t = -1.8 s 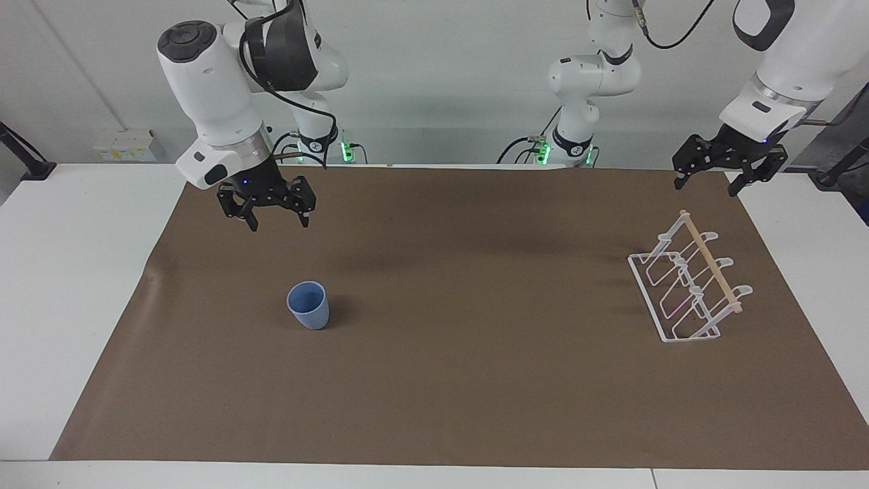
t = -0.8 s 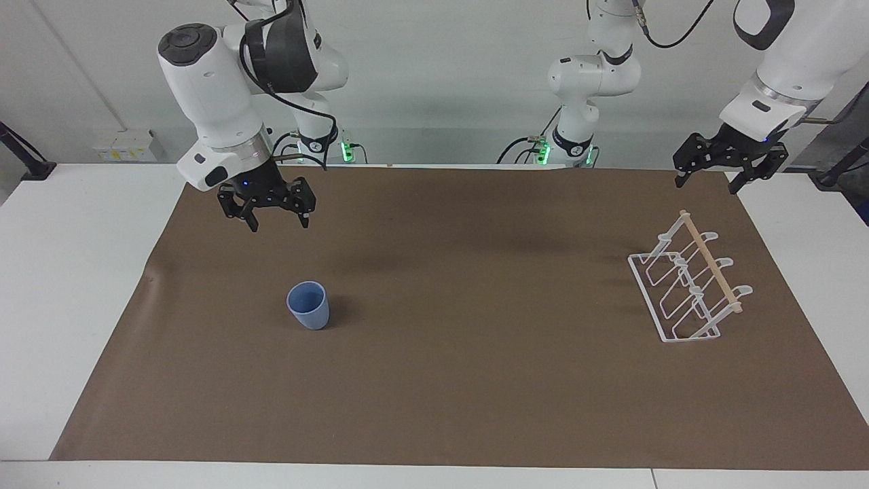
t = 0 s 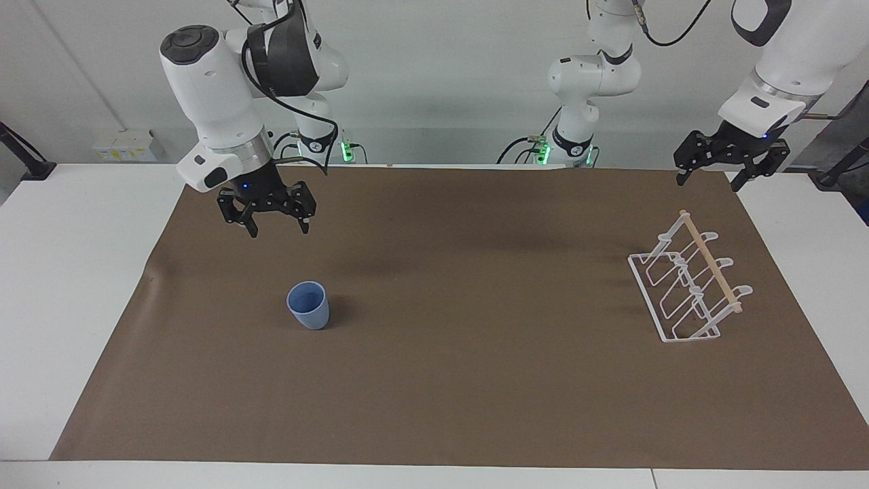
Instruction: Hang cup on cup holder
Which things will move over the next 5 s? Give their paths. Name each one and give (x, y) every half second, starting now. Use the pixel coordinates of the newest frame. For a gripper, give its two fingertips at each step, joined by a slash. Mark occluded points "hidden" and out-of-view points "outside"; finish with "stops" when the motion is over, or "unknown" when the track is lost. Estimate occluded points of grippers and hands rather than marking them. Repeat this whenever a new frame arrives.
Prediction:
robot's left gripper: (684, 182)/(736, 187) (681, 178)/(733, 183) (680, 177)/(732, 182) (680, 172)/(732, 177) (678, 170)/(729, 174) stops
robot's right gripper: (258, 238)/(305, 234) (273, 247)/(318, 243) (289, 261)/(332, 256) (296, 275)/(339, 269) (302, 283)/(343, 277) (313, 288)/(352, 280) (311, 292)/(350, 282) (311, 292)/(350, 283) (312, 293)/(350, 283) (326, 293)/(341, 289) (331, 292)/(335, 291)

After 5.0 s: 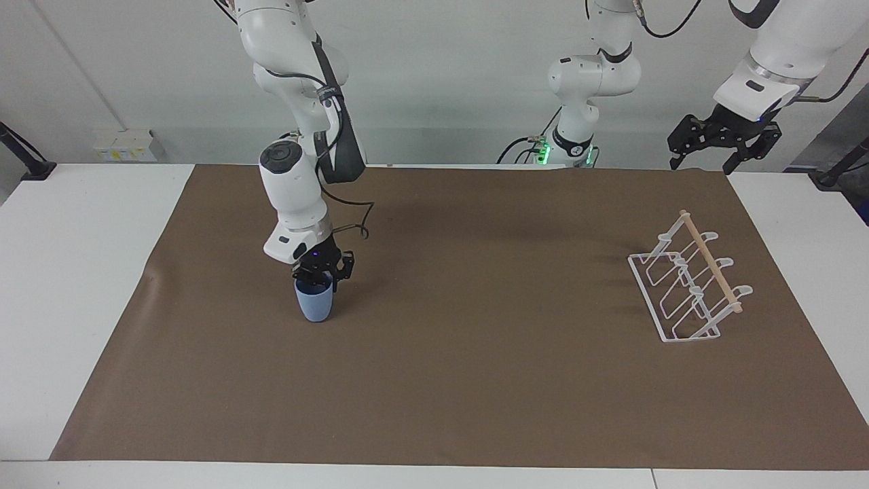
blue plastic cup: (315, 297) (328, 294) (345, 289) (412, 262) (483, 216) (532, 195) (541, 193) stops
robot's left gripper: (678, 166)/(728, 170) (678, 166)/(728, 170) (678, 166)/(728, 170) (674, 166)/(724, 170) (671, 165)/(721, 171) (640, 163)/(687, 184) (617, 168)/(647, 202) (590, 182)/(602, 219) (572, 192)/(576, 230) (549, 182)/(551, 220) (548, 189)/(549, 218)
robot's right gripper: (331, 292)/(335, 291) (341, 288)/(344, 288) (377, 270)/(379, 270) (420, 249)/(421, 249) (479, 209)/(479, 209) (531, 189)/(532, 188) stops

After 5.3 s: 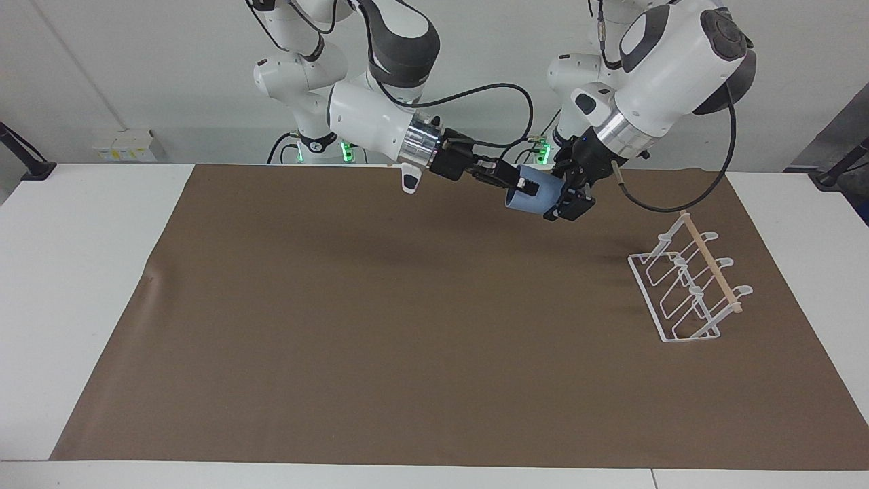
blue plastic cup: (540, 193) (540, 193) (552, 198) (600, 217) (649, 229) (690, 247) (708, 256) (713, 269) (713, 275) stops
robot's left gripper: (548, 189)/(549, 218) (551, 191)/(553, 220) (564, 196)/(566, 225) (619, 213)/(624, 240) (665, 219)/(673, 247) (703, 232)/(721, 258) (722, 241)/(740, 266) (727, 258)/(742, 284) stops
robot's right gripper: (535, 190)/(536, 190) (534, 191)/(536, 191) (524, 193)/(535, 191) (519, 201)/(530, 197) (460, 233)/(475, 225) (366, 235)/(384, 230) (289, 239)/(309, 237) (265, 244)/(293, 241) (242, 241)/(287, 238) stops

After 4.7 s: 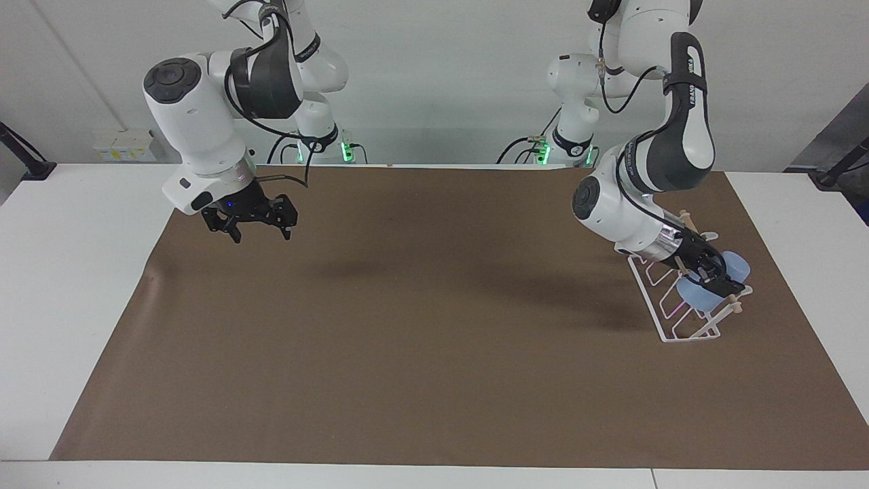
blue plastic cup: (713, 281) (713, 281) (681, 299) stops
robot's left gripper: (726, 263)/(743, 289) (725, 263)/(741, 289) (722, 256)/(743, 288) (722, 227)/(753, 254) (693, 183)/(738, 202) (675, 191)/(724, 204) (681, 191)/(731, 202) (686, 181)/(737, 187) (679, 184)/(730, 190) (688, 179)/(738, 183) (678, 175)/(727, 180)

